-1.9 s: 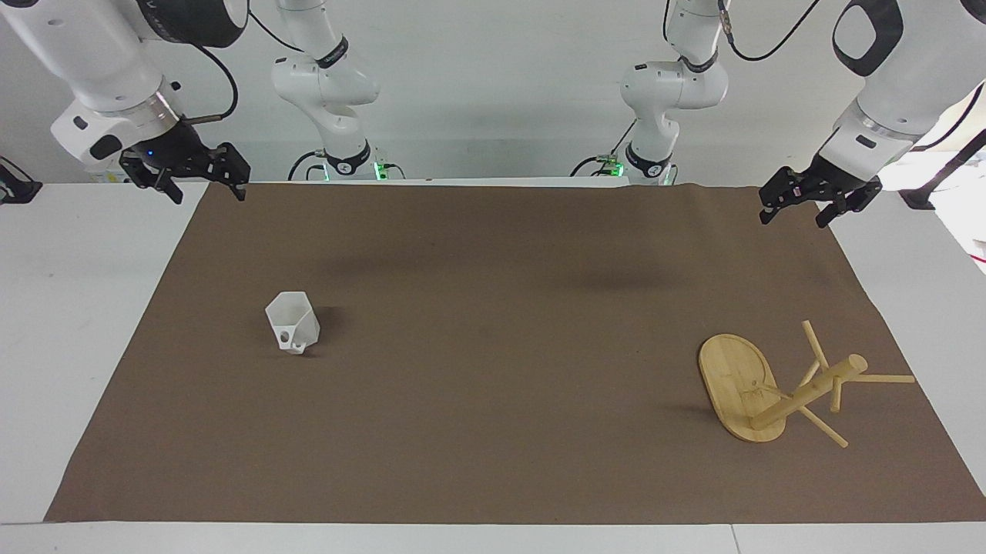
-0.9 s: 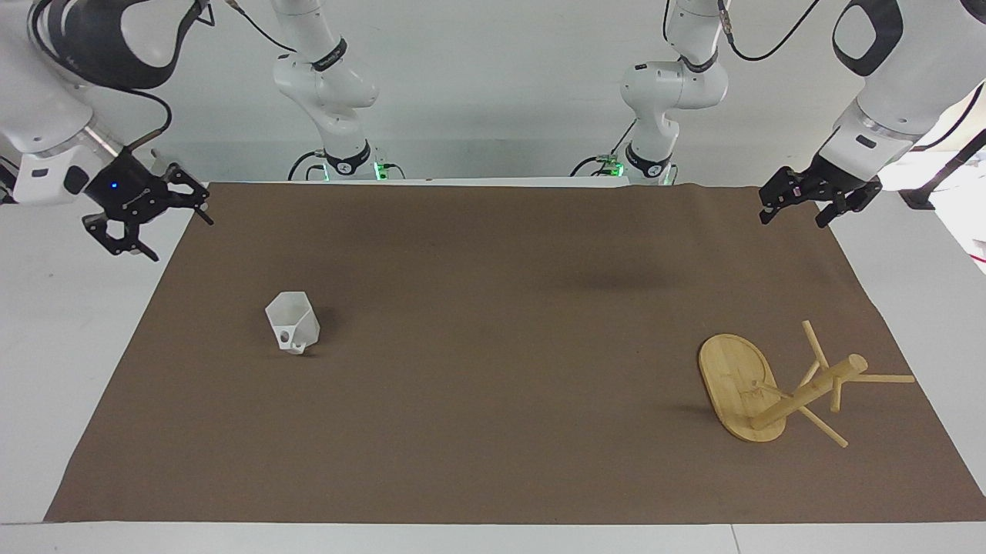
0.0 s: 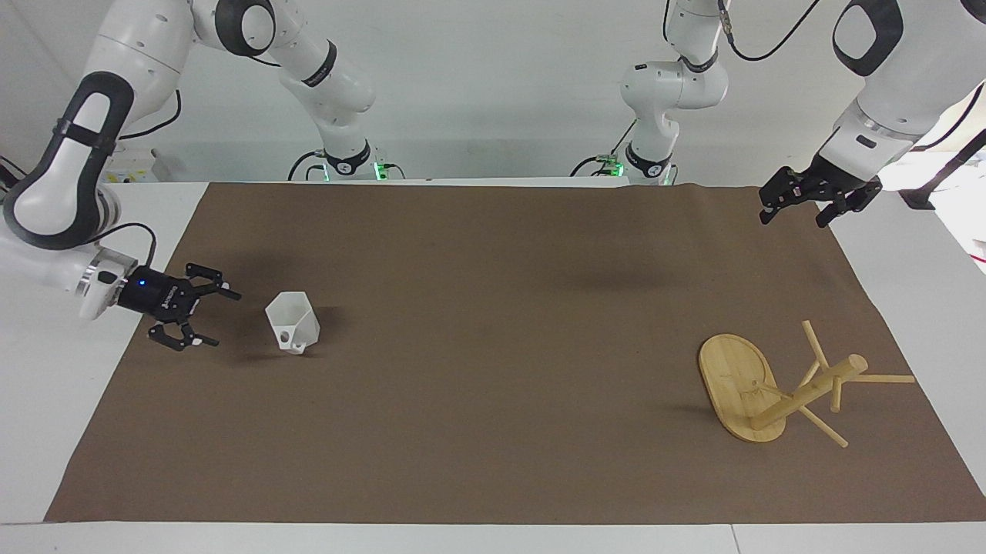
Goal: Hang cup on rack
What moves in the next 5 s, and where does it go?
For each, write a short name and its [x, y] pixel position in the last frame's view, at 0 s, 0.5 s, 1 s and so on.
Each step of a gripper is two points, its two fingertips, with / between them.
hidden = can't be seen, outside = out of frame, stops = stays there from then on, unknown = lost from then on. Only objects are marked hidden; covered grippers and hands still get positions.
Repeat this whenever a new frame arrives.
white faceted cup: [293, 322] [293, 322] [293, 322] [293, 322] [294, 322] [299, 320] [344, 317] [451, 317] [506, 312] [519, 309] [519, 309]
robot's left gripper: [767, 219]/[820, 222] [767, 219]/[820, 222] [767, 219]/[820, 222] [767, 219]/[820, 222] [767, 219]/[820, 222] [762, 212]/[813, 215] [731, 219]/[779, 212] [608, 233]/[654, 222] [547, 281]/[590, 265] [536, 296]/[575, 278] [533, 301]/[544, 296]
robot's right gripper: [221, 343]/[241, 301] [245, 342]/[260, 304] [276, 345]/[285, 307] [289, 345]/[296, 307] [297, 343]/[302, 306] [309, 340]/[312, 308] [354, 338]/[355, 305] [471, 342]/[470, 308] [524, 335]/[523, 301] stops

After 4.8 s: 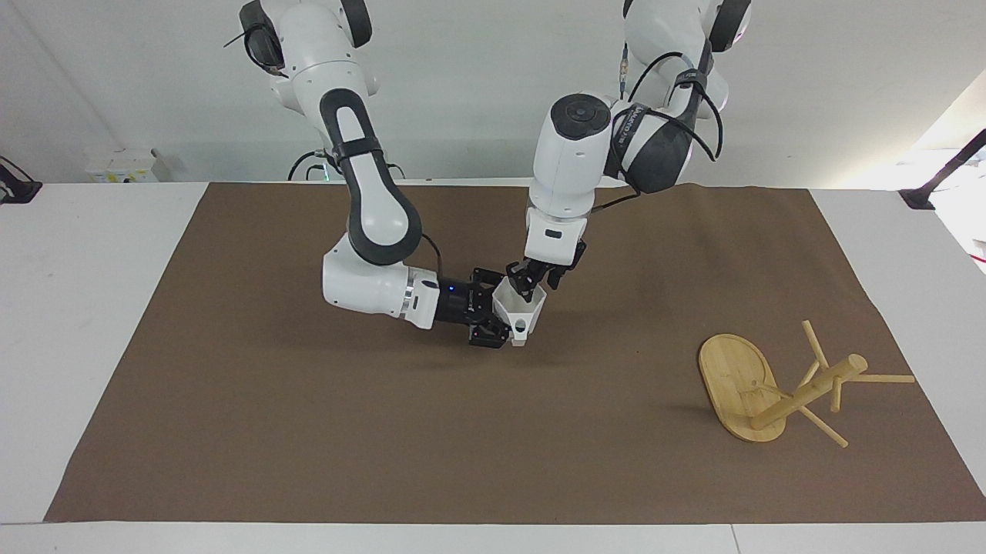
white faceted cup: [519, 309] [519, 309] [525, 314] [618, 317] [669, 343] [697, 352] [714, 358] [718, 363] [721, 363] [730, 366] [743, 372]
robot's left gripper: [527, 300]/[552, 288] [538, 300]/[539, 300] [542, 302]/[543, 302] [635, 304]/[637, 303] [686, 330]/[687, 329] [707, 337]/[707, 336] [721, 343]/[722, 342] [727, 350]/[727, 349] [732, 350]/[732, 350] [741, 354]/[742, 353] [751, 357]/[752, 357]
robot's right gripper: [528, 332]/[527, 299] [529, 332]/[527, 299] [513, 339]/[512, 297] [394, 341]/[396, 300] [292, 303]/[305, 258] [231, 276]/[266, 234] [192, 207]/[250, 188] [191, 190]/[250, 187] [194, 185]/[252, 186] [186, 185]/[244, 187] [167, 191]/[223, 195]

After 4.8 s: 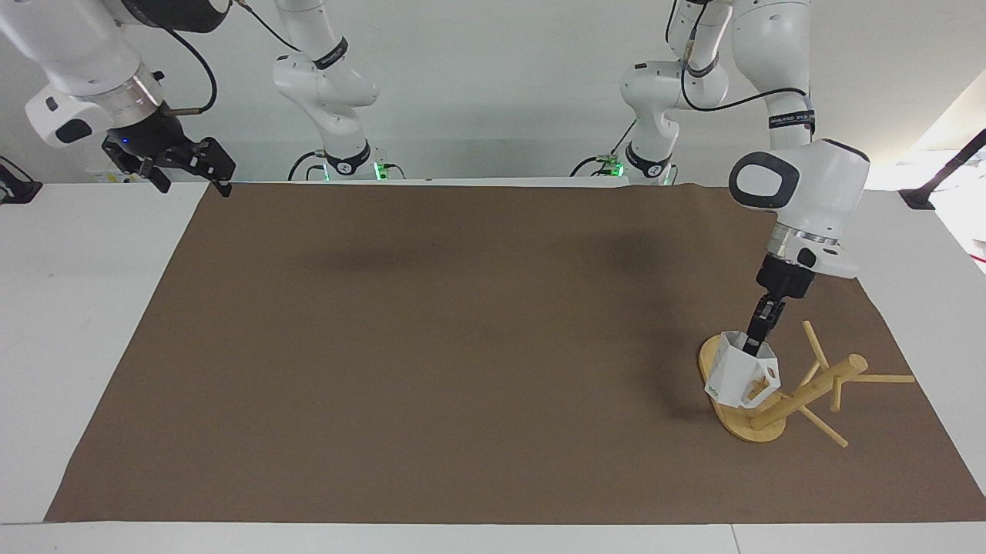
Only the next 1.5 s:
white faceted cup: [741, 371] [746, 375] [758, 403] [758, 405]
robot's left gripper: [751, 357]/[752, 356] [753, 359]/[754, 359] [755, 358]/[758, 349] [763, 288]/[771, 277]

